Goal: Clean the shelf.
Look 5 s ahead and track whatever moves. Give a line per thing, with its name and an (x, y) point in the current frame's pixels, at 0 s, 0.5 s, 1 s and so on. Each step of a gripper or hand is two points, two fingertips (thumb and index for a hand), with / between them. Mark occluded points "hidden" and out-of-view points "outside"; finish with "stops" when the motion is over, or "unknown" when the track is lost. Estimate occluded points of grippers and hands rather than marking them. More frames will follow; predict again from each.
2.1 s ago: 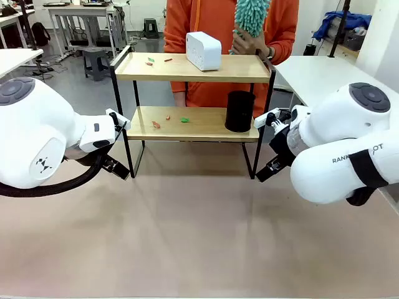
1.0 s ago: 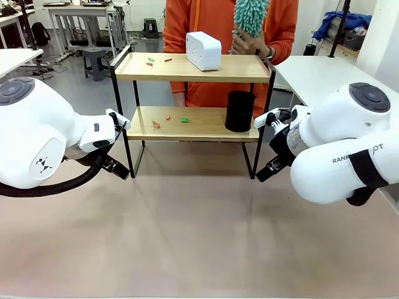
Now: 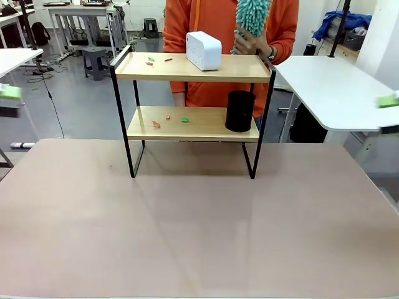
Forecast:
teal microfiber duster: (252, 9) (281, 42) (309, 75) (312, 77) (312, 78) (311, 78) (311, 78) (310, 79) (310, 78) stops
hand on the right: (259, 25)/(236, 25) (275, 50)/(261, 55) (291, 76)/(286, 85) (292, 78)/(287, 86) (292, 78)/(287, 86) (291, 78)/(286, 87) (291, 79)/(286, 87) (290, 79)/(286, 87) (290, 79)/(286, 87) (295, 97)/(286, 107) (299, 116)/(287, 126)
robot's left gripper: (27, 100)/(26, 115) (1, 110)/(7, 136) outside stops
robot's right gripper: (374, 131)/(371, 104) outside outside outside (388, 99)/outside (341, 98)/(342, 61) (332, 105)/(327, 70) (322, 97)/(319, 81) (321, 88)/(320, 84) (320, 89)/(319, 84) (328, 88)/(327, 84)

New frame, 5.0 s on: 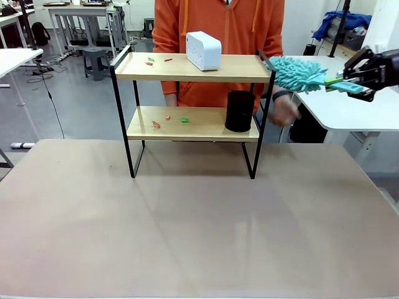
teal microfiber duster: (311, 76) (369, 81) (382, 154) (383, 143) (383, 141) (383, 141) (385, 113) (368, 84) (337, 65) (305, 50) (270, 51)
white box-shaped speaker: (203, 51) (203, 51) (203, 51) (203, 51) (203, 35) (218, 12) (223, 1) (223, 1) (229, 2) (235, 3) (241, 2)
hand on the left: (177, 120)/(173, 128) (166, 125)/(162, 133) (160, 129)/(156, 137) (162, 125)/(158, 134) (164, 123)/(160, 131) (162, 124)/(159, 132) (162, 126)/(158, 134) (165, 126)/(161, 134) (169, 124)/(165, 132) (173, 122)/(169, 130) (179, 120)/(175, 128)
hand on the right: (299, 116)/(287, 126) outside (252, 126)/(256, 135) (237, 67)/(238, 58) (215, 16)/(207, 8) (228, 7)/(214, 6) (235, 2)/(222, 1) (234, 0)/(221, 0) (238, 1)/(224, 0) (242, 1)/(227, 0) (249, 2)/(233, 0)
robot's right gripper: (328, 88)/(327, 84) outside outside outside outside outside outside outside outside (333, 65)/(329, 64) (281, 60)/(277, 59)

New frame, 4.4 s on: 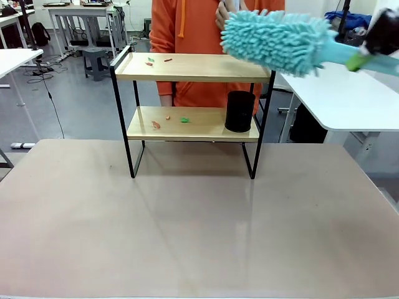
teal microfiber duster: (312, 50) (277, 51) (242, 51) (217, 54) (206, 59) (249, 69) (318, 66) (372, 55) (385, 126) (386, 146) (387, 145)
white box-shaped speaker: (233, 3) (240, 2) (247, 2) (250, 1) (250, 1) (248, 1) (246, 1) (245, 1) (218, 15) (198, 43) (195, 50)
thin green paper scrap: (151, 59) (151, 59) (151, 59) (151, 59) hidden hidden (123, 209) stops
red paper scrap: (149, 64) (149, 64) (149, 64) (148, 64) (144, 65) (141, 151) (142, 217) stops
thin red paper scrap: (168, 60) (168, 60) (168, 60) (163, 62) (149, 67) (144, 147) (147, 212) stops
hand on the left: (172, 122)/(168, 130) (178, 120)/(174, 129) (184, 119)/(180, 127) (187, 118)/(183, 126) (186, 117)/(183, 125) (185, 117)/(181, 125) (184, 117)/(180, 125) (183, 117)/(179, 125) (183, 117)/(179, 125) (181, 118)/(177, 126) (177, 118)/(174, 126)
hand on the right: (241, 1)/(226, 0) (248, 1)/(231, 0) (255, 2)/(237, 0) (259, 2)/(240, 1) (258, 2)/(240, 1) (258, 2)/(239, 1) (256, 2)/(237, 1) (255, 2)/(236, 1) (228, 3)/(213, 1) (204, 25)/(190, 28) (208, 58)/(210, 67)
robot's right gripper: (351, 69)/(347, 68) (286, 60)/(283, 59) (261, 68)/(257, 67) (240, 68)/(236, 68) (240, 75)/(236, 74) (314, 83)/(315, 81) (372, 97)/(375, 94) outside outside outside outside

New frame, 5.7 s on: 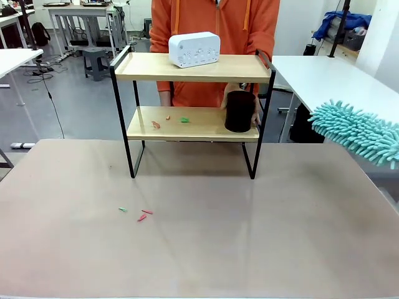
teal microfiber duster: (387, 145) (377, 145) (349, 166) (314, 171) (283, 153) (254, 131) (238, 128) (219, 129) (200, 135) (234, 138) (301, 134)
black cylindrical cup: (239, 111) (218, 51) (206, 18) (202, 12) (211, 10) (225, 5) (234, 2) stops
orange paper scrap: (156, 125) (156, 125) (156, 125) (156, 125) (156, 125) (156, 125) (156, 125) (156, 125) (145, 131) (140, 146) (143, 163)
crumpled green paper scrap: (185, 120) (185, 120) (185, 120) (185, 120) (185, 120) (185, 120) (185, 120) (176, 121) hidden hidden hidden
hand on the left: (171, 118)/(168, 126) (166, 121)/(162, 129) (162, 124)/(158, 132) (160, 126)/(156, 134) (165, 125)/(161, 133) (175, 121)/(171, 129) (180, 118)/(176, 126) (183, 116)/(179, 124) stops
hand on the right: (223, 107)/(253, 122) (219, 48)/(220, 54) (213, 13)/(201, 11) (209, 5)/(196, 1) (217, 4)/(203, 2) (233, 1)/(217, 3) (241, 0)/(225, 2) (244, 0)/(229, 1) (244, 0)/(229, 2) stops
robot's right gripper: outside outside outside (342, 183)/(340, 183) (329, 180)/(327, 180) (280, 155)/(277, 154) (261, 154)/(258, 154) (239, 152)/(235, 152) (222, 157)/(218, 156) (249, 177)/(248, 177) (323, 184)/(324, 184)

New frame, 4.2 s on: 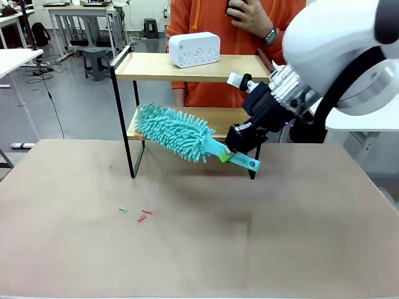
teal microfiber duster: (194, 140) (261, 136) (328, 133) (372, 132) (383, 134) (393, 136) (398, 116) (398, 80) (393, 53) (377, 131) (355, 202)
black cylindrical cup: (238, 2) (236, 3) (235, 4) (233, 18) (230, 52) (227, 85) (226, 101) (227, 104) stops
orange paper scrap: (138, 135) (141, 153) (144, 170) (146, 181) stops
hand on the right: (244, 0)/(229, 2) (243, 0)/(228, 3) (242, 0)/(227, 5) (238, 13)/(228, 18) (229, 45)/(230, 49) (220, 78)/(232, 80) (227, 98)/(239, 101) (244, 109)/(250, 115) (257, 125)/(259, 134) outside (260, 136)/(264, 145)
robot's left gripper: outside outside outside outside outside outside outside outside (57, 70)/(76, 100) (109, 107)/(121, 134) (129, 113)/(140, 140)
robot's right gripper: (224, 160)/(221, 160) (281, 185)/(281, 185) (360, 186)/(363, 184) outside outside outside outside outside outside outside outside

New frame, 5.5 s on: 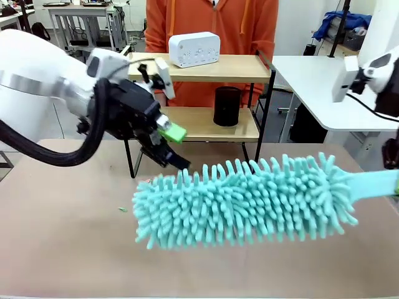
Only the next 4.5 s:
teal microfiber duster: (302, 195) (289, 175) (286, 171) (285, 173) (271, 167) (253, 158) (235, 150) (139, 45) (46, 40) (58, 117)
hand on the left: (166, 119)/(163, 127) outside outside outside outside outside (175, 119)/(171, 127) (174, 119)/(170, 127) (174, 119)/(170, 127) (158, 114)/(152, 121)
robot's left gripper: (183, 138)/(189, 164) (183, 167)/(193, 191) (191, 184)/(193, 189) (192, 184)/(194, 189) (193, 185)/(194, 189) (189, 186)/(191, 190) (159, 173)/(162, 176) (94, 77)/(101, 83) (1, 49)/(6, 56) (56, 127)/(55, 131)
robot's right gripper: outside (375, 177)/(379, 174) (373, 175)/(377, 172) (373, 178)/(377, 175) (370, 183)/(382, 172) (344, 163)/(356, 138) (359, 185)/(367, 155) (345, 184)/(352, 155) stops

